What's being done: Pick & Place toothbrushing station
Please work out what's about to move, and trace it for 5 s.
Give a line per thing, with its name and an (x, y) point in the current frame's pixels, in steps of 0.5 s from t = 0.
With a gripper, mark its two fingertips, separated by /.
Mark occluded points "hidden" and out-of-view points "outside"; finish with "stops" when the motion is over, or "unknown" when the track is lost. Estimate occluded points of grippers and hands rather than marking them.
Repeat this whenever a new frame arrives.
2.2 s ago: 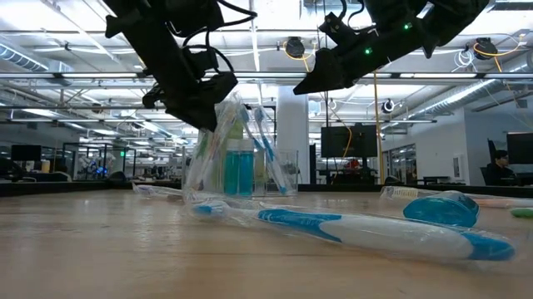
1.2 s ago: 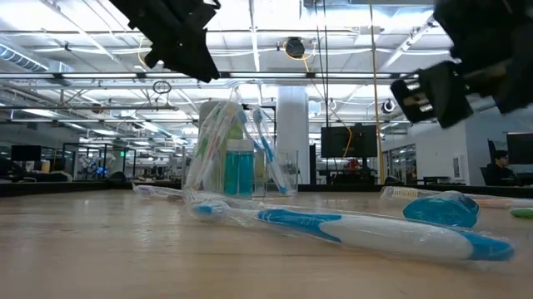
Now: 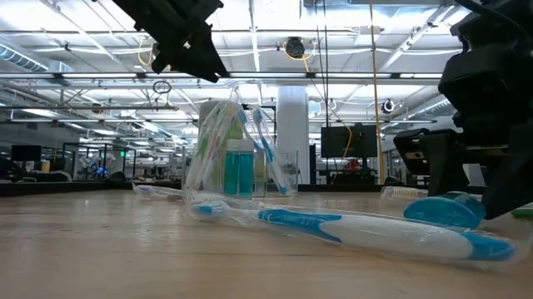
small blue mouthwash bottle: (445, 210) (438, 210) (379, 135) (290, 120) (270, 134) (254, 145) (252, 144) (256, 167) stops
robot's left gripper: (218, 80)/(226, 75) (218, 80)/(226, 75) (214, 63)/(221, 57) (200, 38)/(205, 30) (199, 34)/(203, 28) (193, 36)/(199, 33) (192, 38)/(197, 36) (190, 41)/(195, 38) (191, 41)/(196, 38) (191, 46)/(195, 44) (190, 48)/(195, 45)
robot's right gripper: (474, 213)/(430, 208) (476, 212)/(449, 210) (410, 146)/(389, 147) (297, 104)/(288, 100) (276, 98)/(270, 91) (278, 134)/(270, 126) (275, 133)/(267, 125) (279, 140)/(268, 128) (264, 121)/(258, 109) (331, 141)/(330, 134) (427, 158)/(427, 161)

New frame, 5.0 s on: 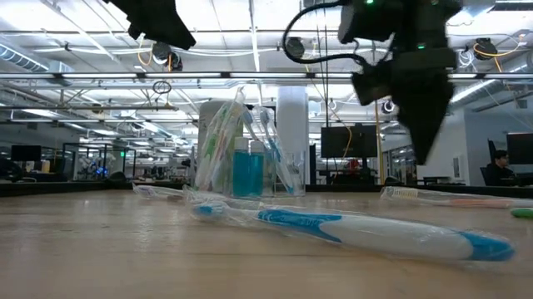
wrapped orange and white toothbrush: (460, 199) (452, 198) (437, 198) (430, 198) (427, 198) (420, 198) (391, 180) (320, 99) (284, 82) (287, 133) (288, 144)
robot's right gripper: (427, 158)/(427, 161) (445, 195)/(443, 194) (418, 191)/(413, 191) (390, 186)/(387, 182) (388, 199)/(386, 197) (388, 208)/(387, 206) (372, 197)/(371, 197) (286, 60)/(286, 60) (278, 64)/(278, 64) (287, 111)/(287, 111) (289, 124)/(289, 124)

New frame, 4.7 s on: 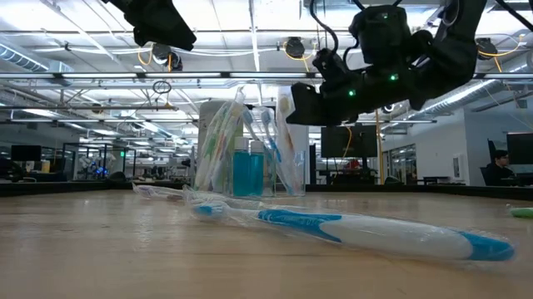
wrapped gray and white toothbrush: (192, 196) (192, 196) (192, 196) (192, 196) (192, 196) (192, 196) (192, 196) (192, 196) (193, 196) (193, 195) (188, 184)
wrapped blue and white toothbrush: (351, 228) (351, 228) (351, 228) (351, 228) (351, 228) (351, 228) (351, 228) (351, 228) (351, 228) (351, 228) (337, 226)
robot's left gripper: (193, 49)/(196, 42) (193, 49)/(196, 42) (191, 52)/(193, 45) (158, 96)/(157, 93) (133, 149)/(131, 150) (135, 164)/(130, 170) (154, 156)/(148, 160) (162, 177)/(155, 184) (163, 199)/(155, 208) (158, 206)/(157, 207) (148, 193)/(146, 194)
robot's right gripper: (290, 120)/(290, 120) (289, 124)/(289, 124) (288, 115)/(294, 115) (287, 83)/(297, 86) (288, 91)/(297, 92) (288, 91)/(297, 92) (288, 91)/(297, 92) (288, 91)/(297, 92) (288, 91)/(297, 92) (285, 95)/(293, 98) (278, 90)/(284, 96)

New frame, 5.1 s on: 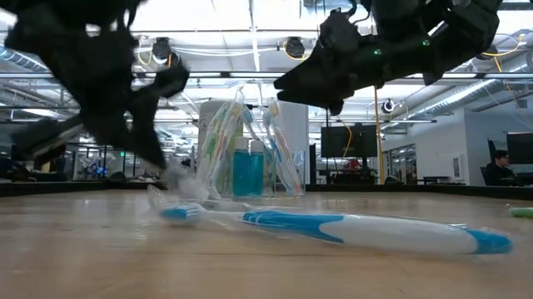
wrapped gray and white toothbrush: (187, 181) (236, 126) (245, 129) (253, 120) (259, 112) (256, 113) (257, 116) (258, 116) (274, 40) (280, 29) (270, 45)
robot's left gripper: (164, 170)/(163, 171) (210, 113)/(208, 115) (220, 99)/(220, 99) (238, 84)/(237, 84) (243, 76)/(243, 77) (242, 76)/(241, 78) (243, 75)/(241, 80) (240, 38)/(237, 48) outside (250, 17)/(251, 11) (259, 38)/(260, 35)
robot's right gripper: (276, 87)/(279, 97) (288, 117)/(290, 128) (283, 109)/(287, 123) (258, 92)/(260, 109) (231, 79)/(232, 99) (233, 96)/(234, 102) (235, 103)/(235, 107) (241, 103)/(242, 106) (263, 21)/(263, 24) (267, 17)/(267, 20) (260, 49)/(261, 51)

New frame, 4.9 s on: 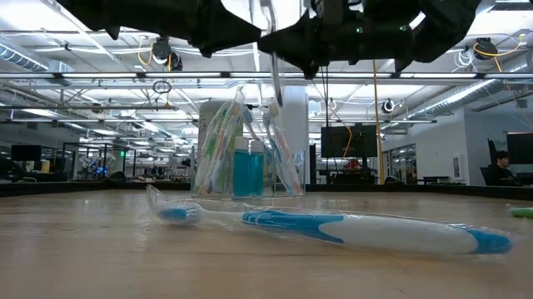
wrapped gray and white toothbrush: (272, 45) (265, 48) (259, 49) (259, 46) (257, 47) (251, 53) (225, 68) (218, 111) (209, 137) (205, 143) (204, 143)
robot's left gripper: (260, 37)/(260, 33) (263, 19)/(263, 13) (263, 32)/(263, 25) (264, 31)/(264, 24) (269, 36)/(269, 33) (268, 41)/(268, 40) (240, 53)/(240, 52) (232, 98)/(232, 97) (219, 123)/(222, 123) (212, 136)/(219, 135) (197, 117)/(204, 115)
robot's right gripper: (260, 44)/(260, 46) (260, 47)/(260, 50) (248, 46)/(249, 49) (248, 42)/(249, 45) (246, 45)/(246, 48) (246, 51)/(247, 55) (271, 47)/(273, 54) (291, 40)/(292, 47) (291, 39)/(292, 46) (291, 39)/(292, 46) (291, 44)/(293, 51)

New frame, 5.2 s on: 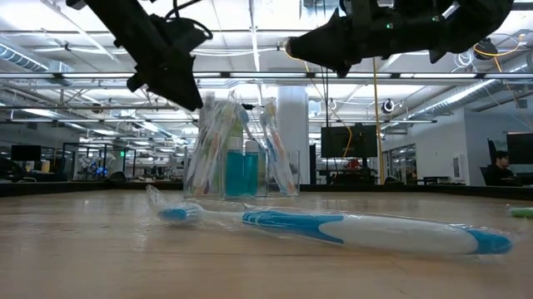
wrapped gray and white toothbrush: hidden hidden hidden hidden hidden hidden hidden (489, 176) (373, 110) (290, 91) (282, 137)
robot's left gripper: (195, 111)/(201, 108) (210, 51)/(215, 46) (213, 47)/(218, 44) (215, 44)/(220, 41) (214, 45)/(219, 42) (217, 40)/(222, 37) (216, 42)/(221, 40) (216, 41)/(221, 39) (220, 45)/(224, 42) (226, 38)/(230, 34) (226, 37)/(229, 32)
robot's right gripper: (291, 45)/(293, 52) (280, 14)/(277, 25) (346, 69)/(348, 86) outside outside outside outside (519, 174)/(519, 174) (348, 73)/(348, 73) (293, 67)/(293, 67) (285, 115)/(285, 115)

